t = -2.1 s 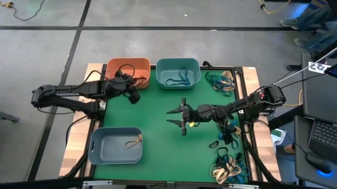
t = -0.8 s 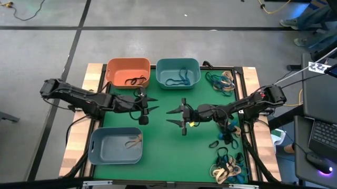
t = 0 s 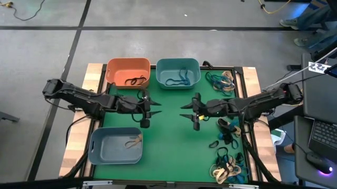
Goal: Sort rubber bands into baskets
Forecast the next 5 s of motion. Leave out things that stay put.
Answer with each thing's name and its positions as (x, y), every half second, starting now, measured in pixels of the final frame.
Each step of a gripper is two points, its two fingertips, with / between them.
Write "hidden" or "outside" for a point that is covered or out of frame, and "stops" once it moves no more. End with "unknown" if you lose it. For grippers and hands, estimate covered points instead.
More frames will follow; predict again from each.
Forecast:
small black rubber band: hidden hidden hidden hidden (217, 110) (217, 110) (209, 110) hidden hidden (172, 119) (172, 119)
robot's left gripper: (162, 106)/(162, 112) (164, 109)/(164, 114) (164, 109)/(164, 114) (164, 109)/(164, 114) (164, 109)/(164, 114) (164, 109)/(164, 114) (164, 109)/(164, 114) (163, 107)/(163, 112) (169, 111)/(169, 116) (169, 113)/(169, 118) (171, 116)/(170, 121)
robot's right gripper: (181, 115)/(181, 109) (199, 126)/(200, 120) (215, 112)/(220, 109) (222, 108)/(227, 106) (226, 108)/(231, 106) (229, 107)/(229, 107) (215, 102)/(215, 102) (184, 110)/(184, 110) (177, 119)/(177, 118) (174, 121)/(174, 120) (173, 120)/(173, 120)

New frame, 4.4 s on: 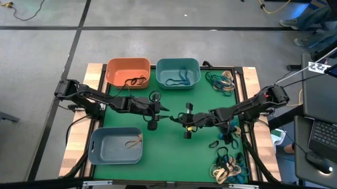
small black rubber band: (172, 119) (172, 119) (172, 119) (172, 119) (171, 118) (171, 118) (171, 118) (167, 112) (150, 92) hidden hidden
robot's left gripper: (169, 112)/(169, 117) (171, 116)/(170, 121) (172, 118)/(172, 119) (171, 118)/(171, 119) (171, 114)/(170, 120) (171, 117)/(170, 122) (171, 119)/(170, 119) (165, 111)/(165, 112) (149, 94)/(150, 94) (139, 82)/(139, 82) (133, 77)/(134, 78)

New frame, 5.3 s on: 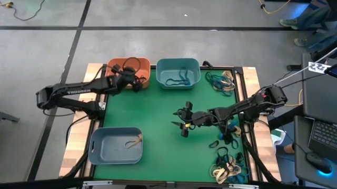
small black rubber band: (214, 144) (214, 144) (214, 144) (214, 144) hidden hidden hidden (177, 119) (175, 117) (173, 115) (171, 116)
robot's left gripper: (133, 71)/(134, 72) (132, 74)/(135, 78) (140, 83)/(143, 87) (141, 83)/(144, 87) (141, 83)/(144, 87) (141, 83)/(144, 87) (144, 85)/(147, 89) (154, 96)/(154, 101) (156, 102)/(156, 107) (164, 108)/(163, 113) (170, 114)/(169, 119)
robot's right gripper: (172, 122)/(173, 114) (172, 122)/(173, 114) (176, 122)/(178, 114) (200, 144)/(202, 137) (213, 146)/(215, 139) (214, 145)/(214, 140) (202, 142)/(202, 141) (185, 124)/(185, 124) (177, 116)/(177, 115) (174, 116)/(174, 115) (173, 116)/(173, 115)

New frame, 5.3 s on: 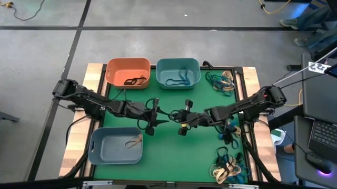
small black rubber band: (171, 116) (171, 116) (171, 116) (171, 116) (171, 116) (171, 116) (171, 117) (168, 109) (156, 91) (139, 76) hidden
robot's left gripper: (170, 116)/(169, 122) (170, 115)/(168, 120) (169, 112)/(168, 117) (172, 115)/(171, 120) (172, 116)/(171, 121) (171, 115)/(171, 119) (171, 117)/(171, 117) (167, 111)/(167, 111) (155, 94)/(155, 94) (135, 74)/(136, 74) (128, 71)/(130, 72)

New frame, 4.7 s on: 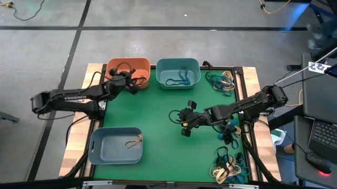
small black rubber band: (133, 71) hidden hidden hidden hidden hidden (128, 80) stops
robot's left gripper: (132, 72)/(132, 73) (126, 72)/(129, 74) (131, 75)/(135, 78) (134, 76)/(137, 80) (149, 90)/(150, 94) (156, 96)/(157, 101) (162, 101)/(162, 106) stops
robot's right gripper: (176, 120)/(178, 115) (176, 120)/(178, 115) (176, 120)/(178, 115) (176, 120)/(178, 115) (175, 120)/(177, 115) (175, 122)/(176, 117) (195, 130)/(196, 125) (217, 125)/(220, 121) (231, 125)/(233, 120) (234, 125)/(235, 120) (233, 123)/(233, 122)

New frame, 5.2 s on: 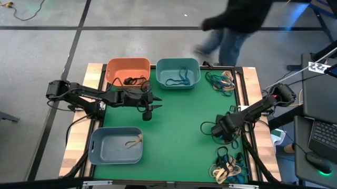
robot's right gripper: (233, 122)/(233, 122) (220, 112)/(220, 111) (198, 112)/(198, 112) (184, 119)/(184, 119) (192, 120)/(193, 116) (221, 124)/(224, 116) (232, 125)/(234, 117) (233, 125)/(234, 118) (234, 123)/(234, 119) (234, 116)/(234, 115) (216, 109)/(216, 109)

